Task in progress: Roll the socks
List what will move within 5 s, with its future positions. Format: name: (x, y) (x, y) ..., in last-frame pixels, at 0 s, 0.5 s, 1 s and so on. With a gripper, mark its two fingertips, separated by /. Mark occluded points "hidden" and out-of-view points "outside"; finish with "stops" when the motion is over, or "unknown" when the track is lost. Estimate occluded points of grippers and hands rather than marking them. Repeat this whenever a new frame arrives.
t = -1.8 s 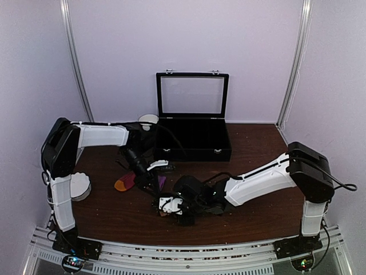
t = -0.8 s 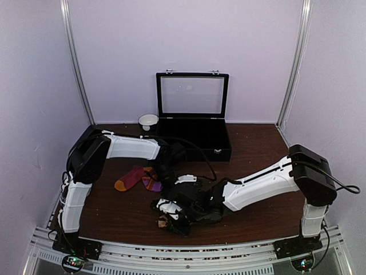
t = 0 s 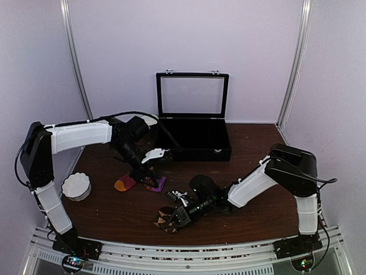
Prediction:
brown argyle sock: (166, 219) (166, 222) (168, 223) (171, 221) (175, 218) (174, 217) (173, 215) (171, 214) (169, 214) hidden (156, 211)
robot's left gripper: (160, 179)/(158, 187) (162, 220)/(156, 228) (164, 219)/(160, 225) (165, 221)/(164, 223) (171, 219)/(170, 221) (167, 218)/(166, 219) (166, 216)/(165, 217) (164, 216)/(164, 216) (164, 216)/(164, 216) (163, 216)/(162, 217) (160, 195)/(158, 201)
robot's right gripper: (168, 229)/(169, 229) (168, 228)/(169, 228) (168, 227)/(169, 228) (166, 221)/(175, 224) (178, 212)/(192, 212) (191, 208)/(208, 206) (211, 211)/(229, 200) (176, 236)/(179, 219) (171, 225)/(171, 213) (172, 218)/(172, 213) (168, 218)/(168, 214)

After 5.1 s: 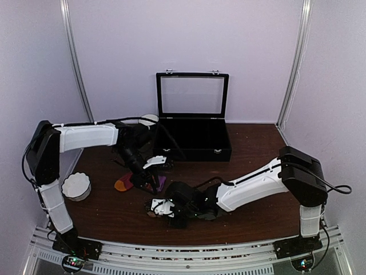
brown argyle sock: (156, 211) (155, 214) (155, 218) (148, 219) hidden (146, 186) (142, 190) (139, 190) (140, 188) (139, 187) (141, 181)
robot's left gripper: (158, 187)/(156, 194) (148, 189)/(144, 200) (152, 205)/(146, 217) (151, 206)/(145, 217) (146, 201)/(146, 203) (149, 187)/(148, 189) (148, 191)/(146, 193) (146, 191)/(144, 193) (146, 189)/(144, 190) stops
robot's right gripper: (165, 219)/(165, 215) (162, 219)/(163, 217) (158, 222)/(160, 222) (150, 212)/(151, 212) (147, 203)/(150, 206) (164, 180)/(173, 176) (152, 181)/(160, 171) (152, 183)/(169, 163) (163, 189)/(180, 170) (142, 189)/(152, 176) (148, 181)/(149, 180)

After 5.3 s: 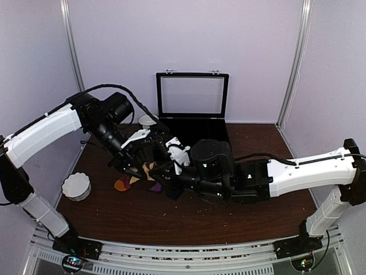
brown argyle sock: (143, 174) (146, 173) (147, 170) (146, 170) hidden hidden (153, 163) (150, 172) (146, 186) (146, 185) (145, 181)
robot's left gripper: (149, 172)/(146, 178) (147, 170)/(142, 182) (147, 174)/(144, 184) (146, 169)/(145, 175) (146, 175)/(145, 177) (145, 175)/(144, 178) (142, 167)/(140, 175) (140, 164)/(139, 170) (144, 191)/(142, 194) (142, 194)/(140, 196) (141, 195)/(139, 197)
robot's right gripper: (151, 173)/(152, 172) (155, 173)/(156, 172) (152, 170)/(154, 170) (150, 170)/(151, 170) (142, 173)/(160, 173) (144, 170)/(159, 167) (146, 167)/(147, 168) (145, 167)/(146, 168) (149, 164)/(163, 160) (143, 189)/(154, 172) (138, 191)/(147, 178)

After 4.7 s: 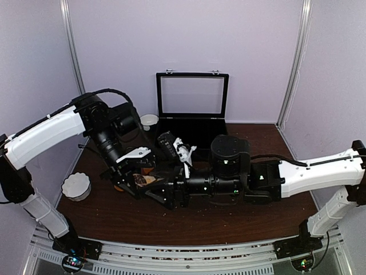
brown argyle sock: (145, 182) (145, 180) (149, 178) (146, 162) (140, 159) (142, 159) (140, 160) (137, 161) (134, 163) (131, 167) (132, 166)
robot's left gripper: (142, 196)/(140, 197) (140, 194)/(138, 196) (147, 171)/(131, 191) (128, 146)/(125, 168) (135, 144)/(124, 163) (138, 152)/(133, 159) (139, 154)/(138, 155) (137, 154)/(137, 155) (126, 161)/(126, 162) (122, 165)/(122, 166) (121, 163)/(121, 164)
robot's right gripper: (139, 191)/(148, 176) (143, 190)/(147, 184) (152, 186)/(153, 184) (149, 170)/(150, 169) (141, 168)/(143, 167) (141, 168)/(142, 167) (141, 166)/(152, 159) (185, 143)/(206, 141) (190, 144)/(206, 142) (192, 143)/(205, 142) (196, 146)/(201, 146)

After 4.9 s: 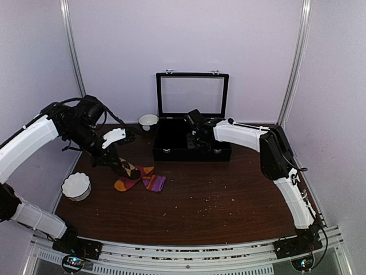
brown argyle sock: (128, 170) (143, 158) (158, 146) (170, 136) hidden hidden hidden (173, 144) (173, 141) (174, 136) (174, 130)
black box with glass lid: (192, 123) (196, 129) (200, 136) (202, 140) (202, 140) (202, 140) (202, 140) (202, 140) (202, 137) (203, 132) (203, 126)
robot's left gripper: (121, 164)/(121, 165) (134, 144)/(134, 145) (162, 134)/(163, 136) (167, 133)/(167, 135) (171, 137)/(171, 138) (172, 143)/(172, 144) (172, 130)/(174, 149) (150, 118)/(156, 140) (121, 177)/(124, 193) (120, 181)/(124, 196) (121, 186)/(125, 198)
robot's right gripper: (194, 145)/(202, 144) (205, 156)/(209, 156) (200, 168)/(205, 168) (198, 167)/(206, 167) (191, 179)/(205, 178) (195, 181)/(210, 179) (195, 185)/(215, 183) (185, 192)/(205, 190) (189, 182)/(202, 181) (192, 170)/(206, 171) (185, 155)/(201, 157)

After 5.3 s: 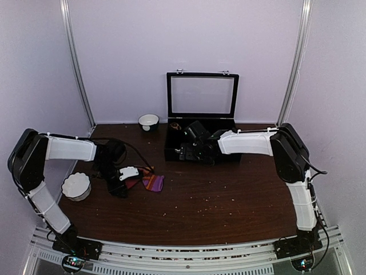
red, orange and purple sock: (140, 179) (140, 180) (133, 182) (136, 177) (143, 181) (150, 193) (138, 212) (148, 214) (181, 201) stops
robot's left gripper: (124, 189)/(126, 197) (123, 189)/(123, 189) (118, 177)/(118, 177) (117, 164)/(117, 164) (126, 152)/(126, 153) (129, 160)/(129, 160) (114, 177)/(114, 177) (170, 173)/(170, 173) (187, 165)/(189, 170) (173, 168)/(174, 175) (137, 164)/(137, 175)
robot's right gripper: (184, 153)/(204, 155) (167, 172)/(190, 166) (153, 182)/(163, 178) (167, 187)/(170, 187) (179, 192)/(194, 188) (172, 200)/(192, 191) (157, 201)/(178, 191) (187, 207)/(208, 198) (192, 212)/(213, 201) (172, 222)/(190, 206) (181, 216)/(197, 198)

